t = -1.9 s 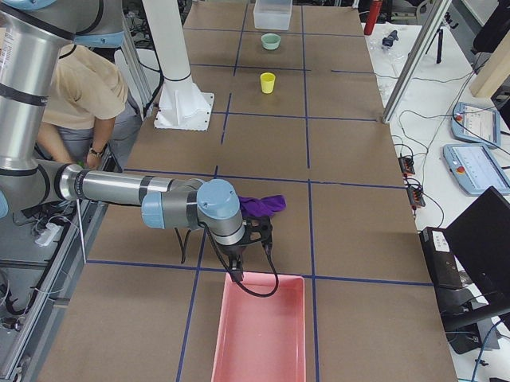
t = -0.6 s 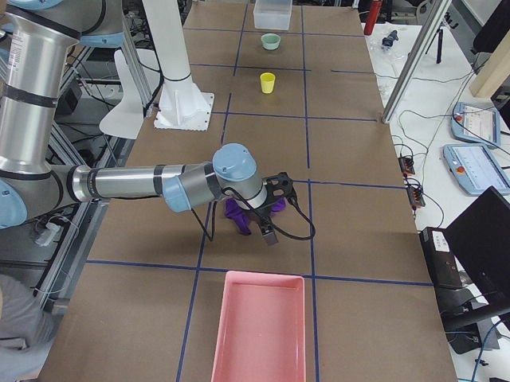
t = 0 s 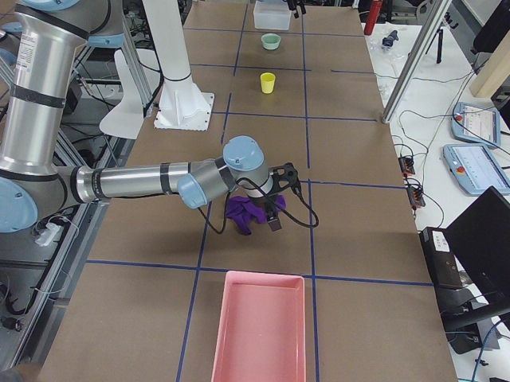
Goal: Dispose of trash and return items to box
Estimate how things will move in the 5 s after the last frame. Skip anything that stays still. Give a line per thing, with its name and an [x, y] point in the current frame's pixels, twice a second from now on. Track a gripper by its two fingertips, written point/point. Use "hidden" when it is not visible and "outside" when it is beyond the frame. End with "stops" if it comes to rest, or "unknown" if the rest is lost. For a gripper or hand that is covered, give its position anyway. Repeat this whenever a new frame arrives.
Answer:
yellow cup: [268, 83] [268, 83] [269, 80] [271, 76] [273, 73] [279, 44] [286, 10] [281, 3] [274, 3] [267, 5] [270, 10]
robot's left gripper: [302, 18]/[296, 22] [282, 46]/[281, 51] [267, 70]/[269, 74] [267, 79]/[267, 80] [272, 70]/[272, 70] [288, 35]/[288, 35] [290, 6]/[289, 6] outside outside [269, 3]/[269, 3] [266, 10]/[265, 10]

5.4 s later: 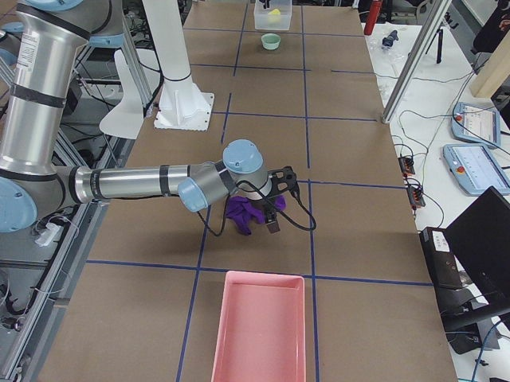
purple cloth: [253, 211] [253, 211] [253, 211] [253, 211] [253, 211] [254, 217] [257, 235] [261, 253] [259, 276] [255, 299] [252, 321]
robot's left gripper: [267, 11]/[264, 11] [271, 9]/[266, 10] outside/[276, 4] outside/[285, 1] outside/[286, 0] outside outside outside outside outside [294, 16]/[287, 23]
robot's right gripper: [269, 204]/[276, 228] [269, 204]/[277, 228] [268, 192]/[273, 215] [261, 188]/[262, 207] [254, 198]/[256, 216] [253, 206]/[254, 212] [256, 216]/[257, 217] [267, 241]/[268, 242] [260, 279]/[261, 281] [257, 264]/[264, 287] [272, 223]/[276, 250]

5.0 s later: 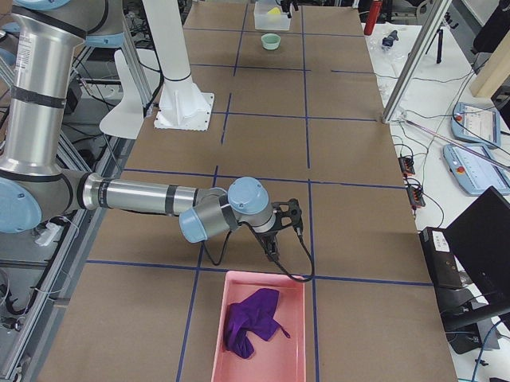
pale green bowl: [271, 41] [271, 41] [271, 41] [270, 36] [270, 29] [271, 18] [276, 4] [276, 8] [277, 12] stops
robot's left gripper: [295, 15]/[288, 21] [282, 27]/[277, 33] [276, 37]/[273, 41] [273, 41]/[273, 41] [268, 35]/[268, 35] [276, 15]/[276, 15] outside outside outside/[281, 1] outside/[280, 2] outside
robot's right gripper: [272, 225]/[276, 252] [275, 204]/[278, 228] [273, 203]/[276, 227] [273, 205]/[276, 229] [272, 205]/[275, 229] [272, 206]/[275, 230] [272, 206]/[275, 230] [272, 206]/[275, 230] [272, 206]/[275, 230] [272, 207]/[275, 231] [266, 212]/[267, 236]

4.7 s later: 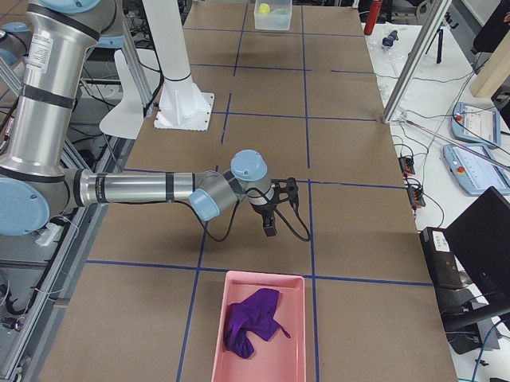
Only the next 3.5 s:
robot's right gripper: [271, 208]/[273, 232] [261, 215]/[261, 240] [252, 222]/[253, 247] [252, 225]/[252, 252] stops

